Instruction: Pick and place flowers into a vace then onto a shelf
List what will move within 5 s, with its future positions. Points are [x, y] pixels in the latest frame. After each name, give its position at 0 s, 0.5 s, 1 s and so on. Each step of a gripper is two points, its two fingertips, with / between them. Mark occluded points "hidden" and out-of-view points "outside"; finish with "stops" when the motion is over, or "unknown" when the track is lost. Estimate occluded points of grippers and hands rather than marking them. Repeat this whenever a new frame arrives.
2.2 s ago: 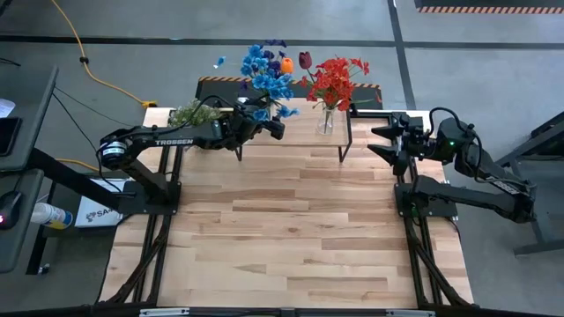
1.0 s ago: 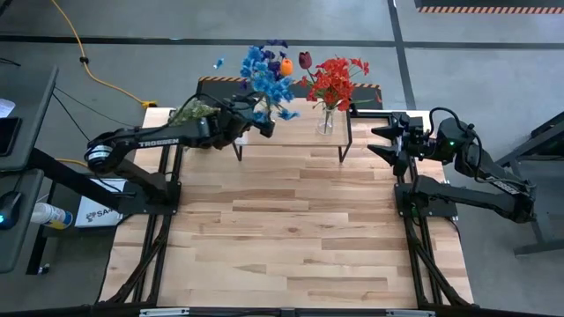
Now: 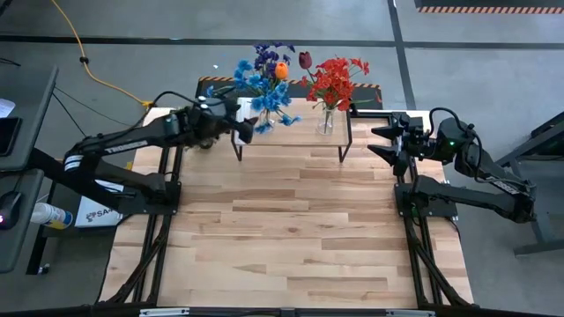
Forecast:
robot's left gripper: [240, 104]/[259, 116] [233, 128]/[238, 147] [213, 154]/[212, 177] [208, 167]/[205, 193] [204, 174]/[199, 200] [209, 180]/[201, 204] [214, 186]/[206, 209] [215, 185]/[207, 209] [217, 184]/[210, 209] [219, 186]/[213, 211] [221, 187]/[216, 213]
robot's right gripper: [367, 145]/[369, 130] [372, 144]/[374, 128] [408, 146]/[409, 128] [438, 147]/[444, 131] [459, 166]/[460, 147] [445, 162]/[446, 143] [412, 157]/[414, 139] [388, 154]/[390, 137] [377, 156]/[379, 140] [369, 158]/[371, 142] [366, 158]/[369, 142]

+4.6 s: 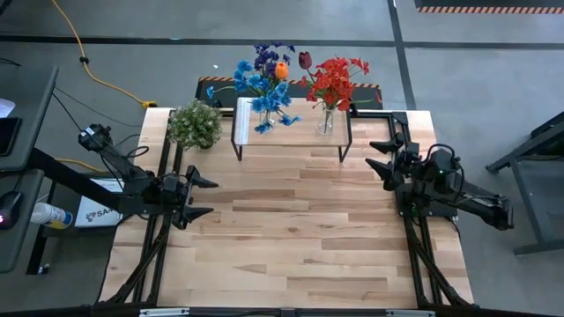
robot's left gripper: [219, 185]/[213, 211] [221, 188]/[216, 215] [222, 192]/[216, 219] [223, 198]/[215, 224] [230, 187]/[221, 212] [217, 182]/[207, 209] [218, 185]/[209, 211] stops
robot's right gripper: [368, 158]/[370, 142] [366, 158]/[369, 143] [362, 162]/[364, 147] [361, 169]/[361, 152] [362, 171]/[361, 154] [362, 172]/[361, 155] [362, 172]/[361, 155] [359, 173]/[358, 158] stops

